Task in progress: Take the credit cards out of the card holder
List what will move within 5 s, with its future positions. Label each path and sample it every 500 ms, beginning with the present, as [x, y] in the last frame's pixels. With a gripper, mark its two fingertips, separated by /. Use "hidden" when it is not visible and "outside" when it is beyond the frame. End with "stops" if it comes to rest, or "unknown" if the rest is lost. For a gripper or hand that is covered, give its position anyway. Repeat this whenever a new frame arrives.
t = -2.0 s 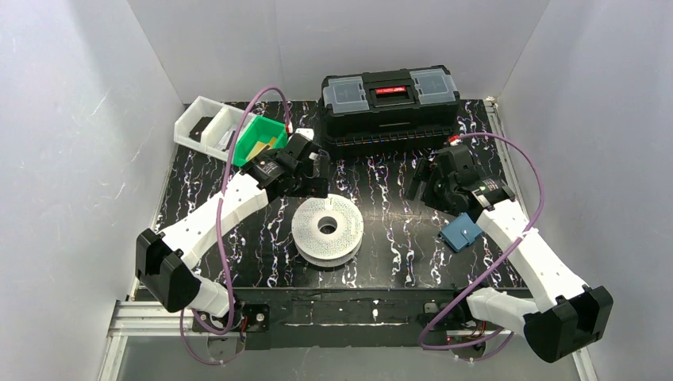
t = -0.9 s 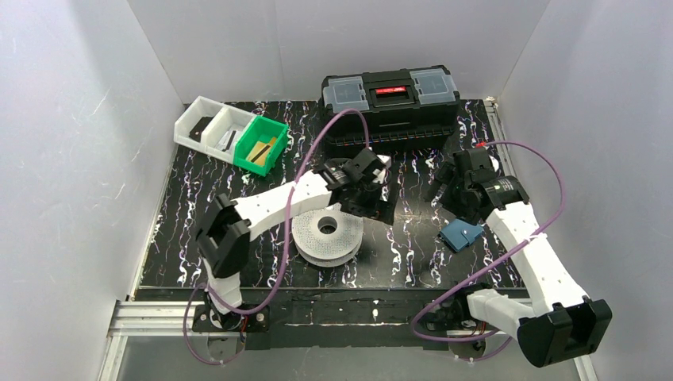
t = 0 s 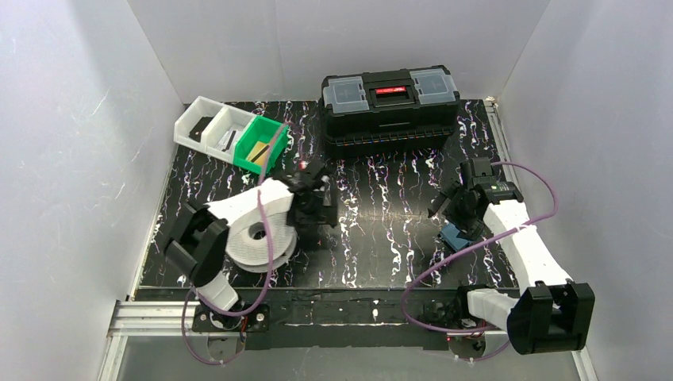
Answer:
white filament spool: [261, 238] [237, 240] stops
blue card holder: [461, 233] [460, 232] [459, 231] [392, 233] [366, 236] [366, 236] [366, 236] [366, 236] [364, 234] [362, 233] [363, 228]
robot's left gripper: [303, 225]/[333, 225] [274, 218]/[304, 212] [280, 210]/[310, 206] [281, 213]/[311, 208] [292, 223]/[321, 219] [288, 226]/[318, 219] [292, 227]/[322, 220] [313, 240]/[339, 237] [338, 232]/[356, 229] [349, 233]/[359, 232] [341, 232]/[357, 230]
robot's right gripper: [432, 216]/[458, 235] [458, 221]/[476, 246] [457, 221]/[471, 240] [384, 225]/[402, 233] [375, 223]/[396, 228] [367, 233]/[378, 233] [368, 236]/[377, 236] [371, 236]/[371, 236] [367, 234]/[367, 234] [372, 231]/[372, 231] [381, 228]/[381, 228]

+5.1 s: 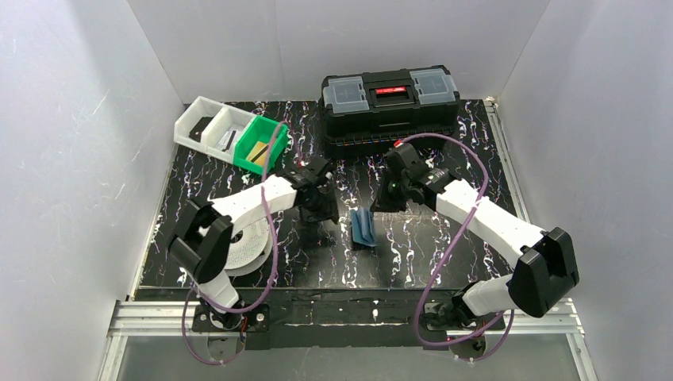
robot's left gripper: [319, 225]/[336, 222] [313, 226]/[330, 223] [331, 226]/[344, 225] [343, 224]/[353, 223] [357, 230]/[366, 230] [366, 224]/[375, 223] [373, 227]/[380, 227] [370, 223]/[377, 223] [356, 220]/[363, 220] [342, 220]/[346, 220] [344, 222]/[345, 222]
robot's right gripper: [373, 208]/[373, 208] [373, 210]/[373, 210] [395, 237]/[395, 237] [391, 232]/[391, 232] [386, 221]/[387, 221] [388, 207]/[400, 211] [394, 221]/[399, 223] [381, 221]/[382, 221] [379, 227]/[379, 227] [371, 228]/[374, 230] [367, 227]/[371, 229]

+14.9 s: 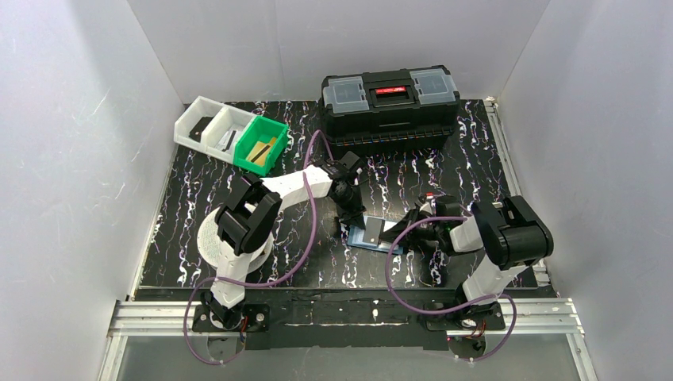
black credit card: [373, 232] [377, 232] [378, 232] [390, 231] [391, 210] [383, 200] [368, 191] [354, 183] [349, 181] hidden hidden
robot's left gripper: [362, 228]/[363, 227] [362, 228]/[363, 227] [362, 228]/[363, 228] [362, 227]/[363, 227] [344, 215]/[358, 213] [331, 187]/[354, 179] [337, 184]/[350, 171] [346, 176]/[349, 171] [343, 177]/[343, 176] [275, 134]/[276, 133] [210, 119]/[210, 118]
robot's right gripper: [380, 234]/[380, 234] [384, 234]/[386, 238] [383, 233]/[383, 233] [396, 231]/[396, 231] [396, 208]/[396, 208] [386, 195]/[386, 195] [368, 181]/[368, 181] [352, 179]/[352, 179] [348, 172]/[357, 186] [359, 184]/[376, 194] [365, 192]/[384, 200]

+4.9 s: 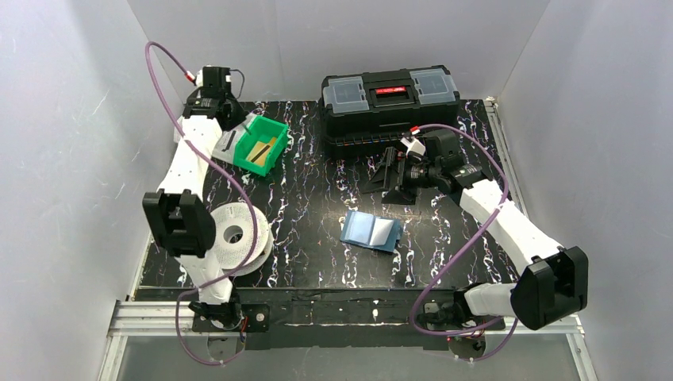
robot's left gripper: [238, 120]/[239, 119] [199, 110]/[199, 109] [196, 109]/[196, 108] [186, 108]/[203, 95] [204, 122]/[226, 106] [270, 155]/[296, 144] [291, 206]/[319, 199] [292, 216]/[319, 208] [294, 216]/[321, 208] [304, 225]/[326, 217] [336, 222]/[346, 219]
robot's right gripper: [363, 189]/[381, 199] [366, 193]/[385, 200] [365, 197]/[385, 204] [364, 198]/[384, 206] [368, 199]/[389, 207] [371, 204]/[395, 212] [359, 217]/[378, 222] [357, 225]/[375, 228] [355, 227]/[371, 229] [362, 229]/[362, 229] [360, 231]/[360, 231]

